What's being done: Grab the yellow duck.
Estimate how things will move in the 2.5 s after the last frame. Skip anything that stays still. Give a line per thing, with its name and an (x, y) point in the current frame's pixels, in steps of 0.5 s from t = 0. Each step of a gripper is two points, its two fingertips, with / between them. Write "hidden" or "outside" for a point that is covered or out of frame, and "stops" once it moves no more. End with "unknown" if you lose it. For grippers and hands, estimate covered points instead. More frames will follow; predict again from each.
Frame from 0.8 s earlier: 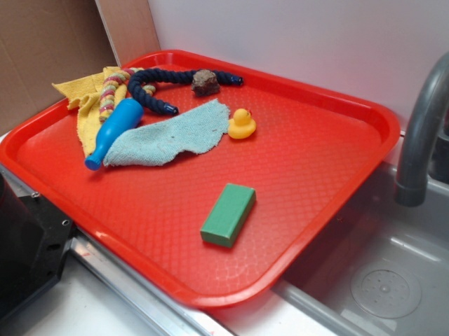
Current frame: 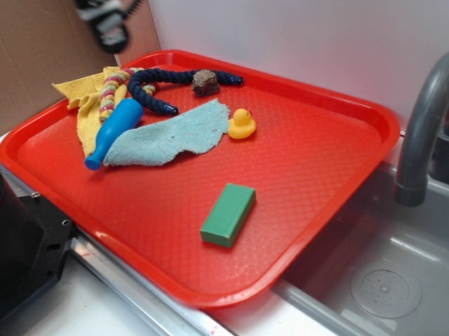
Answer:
robot's right gripper: (113, 18)/(128, 43) (214, 71)/(219, 99) (241, 98)/(243, 127) (257, 112)/(254, 141) (234, 116)/(236, 138) (132, 36)/(146, 54)

